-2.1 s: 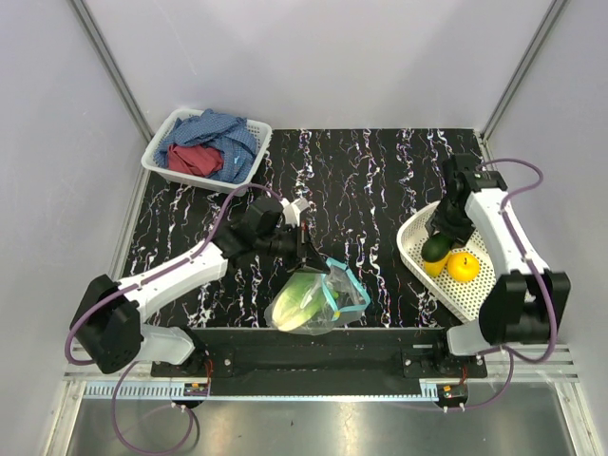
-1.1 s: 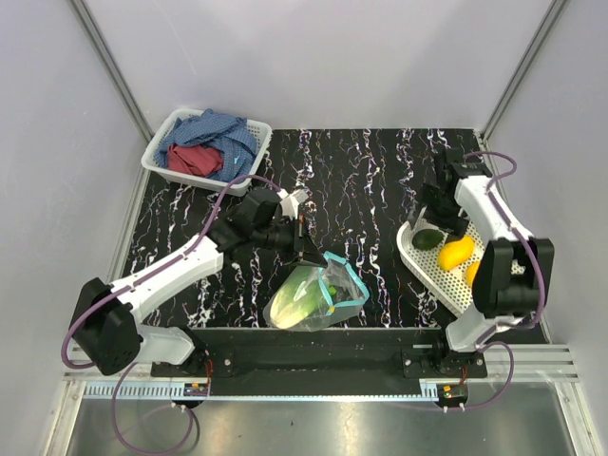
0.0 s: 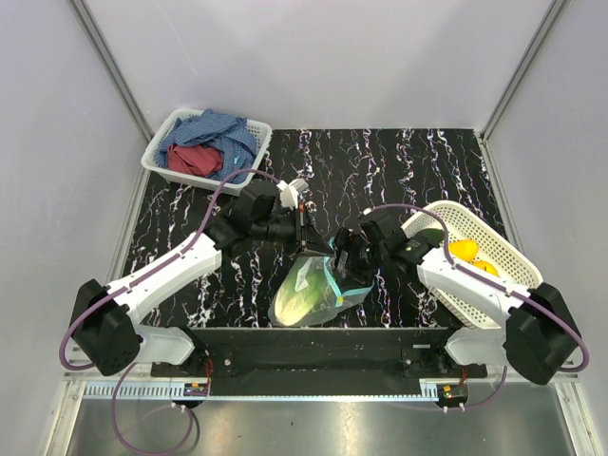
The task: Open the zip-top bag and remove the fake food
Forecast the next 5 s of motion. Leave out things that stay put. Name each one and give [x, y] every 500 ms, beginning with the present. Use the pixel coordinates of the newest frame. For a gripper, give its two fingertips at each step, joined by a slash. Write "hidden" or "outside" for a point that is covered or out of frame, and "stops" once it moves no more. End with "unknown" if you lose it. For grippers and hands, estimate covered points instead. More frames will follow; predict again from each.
clear zip-top bag with blue seal: [318, 289] [315, 286] [312, 291] [314, 290] [309, 283] [303, 286] [300, 283] [316, 278] [323, 276] stops
green lettuce head: [301, 294] [296, 296] [292, 301] [294, 299] [287, 290] [282, 296] [282, 297] [293, 295] [300, 294] [303, 295] [311, 292]
robot's left gripper: [334, 252]/[334, 252] [338, 254]/[338, 254] [336, 259]/[336, 259] [340, 252]/[340, 252] [344, 257]/[344, 257] [344, 258]/[344, 258] [313, 256]/[330, 251] [258, 260]/[273, 248] [264, 265]/[272, 255] [272, 269]/[272, 269] [265, 270]/[265, 270]
robot's right gripper: [317, 271]/[339, 284] [303, 271]/[325, 284] [309, 284]/[329, 295] [311, 292]/[330, 301] [297, 276]/[314, 289] [289, 272]/[305, 284] [294, 280]/[294, 280] [307, 275]/[307, 275] [312, 276]/[312, 276] [312, 277]/[312, 277] [331, 270]/[331, 270]

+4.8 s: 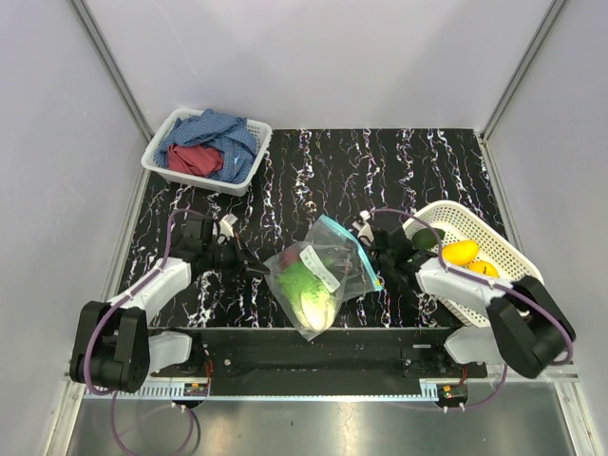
clear zip-top bag with blue seal: [322, 276] [323, 267] [323, 270] [319, 264] [323, 265] [329, 273] [329, 274] [330, 277] [333, 277] [341, 279] [346, 281]
green lettuce head: [307, 295] [318, 285] [314, 288] [318, 278] [324, 278] [332, 284] [333, 285] [334, 288] [336, 290] [340, 291] [342, 294]
dark red round fruit: [291, 259] [301, 247] hidden hidden hidden [324, 244] [322, 245] [324, 248] [326, 251] stops
robot's left gripper: [268, 270]/[268, 270] [268, 271]/[268, 271] [275, 257]/[275, 257] [260, 253]/[260, 253] [259, 254]/[261, 253] [286, 225]/[304, 217] [316, 230]/[336, 216] [331, 230]/[343, 224] [339, 232]/[339, 232] [340, 236]/[340, 236] [349, 238]/[349, 238]
robot's right gripper: [321, 276]/[321, 276] [337, 268]/[337, 268] [324, 270]/[324, 270] [338, 262]/[338, 262] [338, 263]/[338, 263] [337, 268]/[337, 268] [338, 264]/[338, 264] [340, 270]/[340, 270] [340, 269]/[341, 270] [345, 259]/[362, 265] [341, 248]/[353, 253]

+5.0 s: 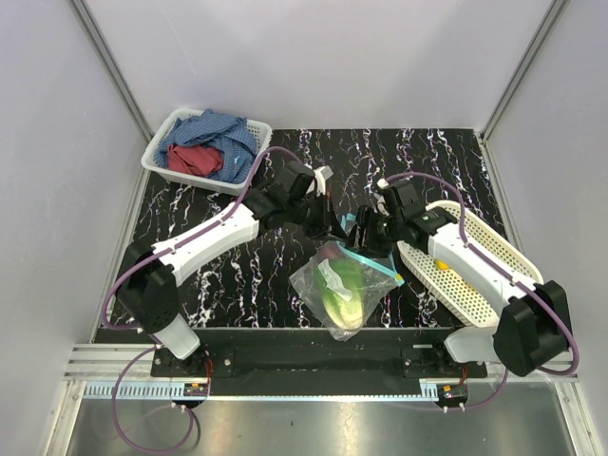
clear zip-top bag with blue seal: [346, 281] [344, 283] [343, 284] [343, 286] [344, 292] [349, 282] [358, 276] [363, 279] [360, 285] [355, 291] [352, 288]
green lettuce head: [342, 294] [339, 294] [338, 295] [339, 299] [341, 306] [340, 299] [347, 294] [352, 295] [356, 299] stops
dark red round fruit: [329, 255] [325, 258] [320, 261] hidden hidden [335, 260] [346, 258] [353, 257] [355, 258] [357, 259] [365, 233]
robot's left gripper: [347, 238]/[347, 238] [347, 245]/[347, 245] [317, 237]/[326, 235] [301, 263]/[304, 263] [320, 266]/[322, 265] [308, 257]/[323, 254] [324, 218]/[344, 215] [344, 221]/[367, 221] [355, 233]/[372, 233] [344, 249]/[344, 249] [337, 250]/[337, 250]
robot's right gripper: [342, 249]/[357, 254] [331, 254]/[346, 260] [325, 254]/[339, 260] [322, 256]/[337, 263] [323, 269]/[339, 277] [330, 261]/[339, 265] [340, 250]/[351, 252] [349, 249]/[361, 253] [348, 247]/[360, 252] [351, 255]/[363, 259] [357, 239]/[369, 244]

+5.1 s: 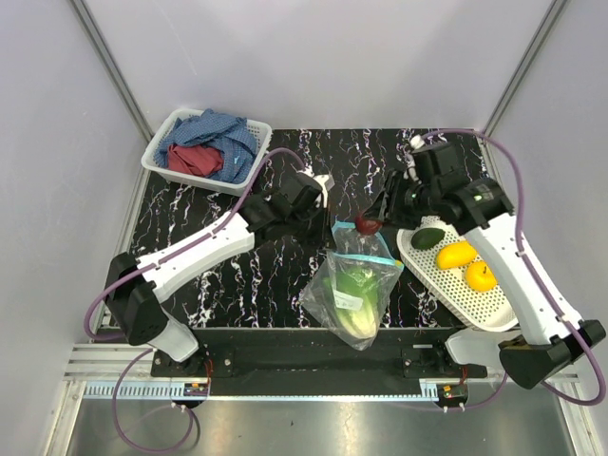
clear zip-top bag with blue seal: [351, 286] [338, 281] [339, 277] [340, 275] [340, 277] [339, 279] [339, 279] [340, 278] [338, 281] [330, 287] [330, 277]
green lettuce head: [355, 302] [341, 297] [336, 298] [330, 297] [329, 297] [327, 297] [327, 297] [327, 297] [326, 298] [322, 298] [322, 289]
dark red round fruit: [368, 224] [450, 239] [432, 265] [422, 261] [432, 271] stops
robot's left gripper: [334, 247]/[334, 247] [318, 244]/[318, 244] [323, 237]/[323, 237] [326, 239]/[326, 239] [327, 237]/[327, 237] [326, 240]/[326, 240] [328, 239]/[328, 239] [329, 238]/[329, 238] [325, 241]/[325, 241] [326, 246]/[326, 246] [280, 238]/[302, 232]
robot's right gripper: [368, 217]/[381, 221] [447, 234]/[461, 241] [429, 244]/[458, 259] [371, 221]/[396, 225] [332, 259]/[353, 260] [327, 276]/[347, 277] [332, 253]/[348, 254] [341, 261]/[350, 261] [321, 278]/[344, 279] [317, 283]/[333, 284] [325, 274]/[325, 274]

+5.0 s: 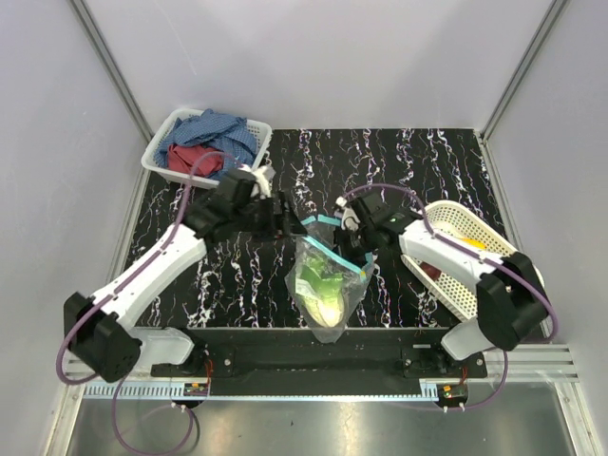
clear zip-top bag with blue seal: [330, 277] [333, 268] [334, 270] [329, 260] [334, 268] [333, 271] [332, 274] [328, 270] [311, 262] [298, 258] [294, 264]
green lettuce head: [321, 291] [327, 277] [328, 276] [338, 259] [344, 256] [343, 254] [343, 240] [349, 206] [388, 220] [423, 237] [433, 247]
robot's left gripper: [284, 237]/[306, 232] [273, 261]/[292, 253] [286, 265]/[286, 265] [276, 265]/[278, 263] [277, 214]/[298, 207] [303, 228]/[326, 219] [319, 228]/[319, 228] [317, 229]/[317, 229] [316, 214]/[316, 214] [305, 220]/[309, 220] [289, 221]/[299, 221]
robot's right gripper: [325, 276]/[325, 276] [334, 261]/[334, 261] [334, 260]/[334, 260] [351, 237]/[351, 237] [352, 242]/[352, 242] [350, 240]/[350, 240] [351, 228]/[351, 228] [361, 194]/[361, 194] [407, 210]/[407, 210] [442, 229]/[442, 229] [493, 251]/[493, 251]

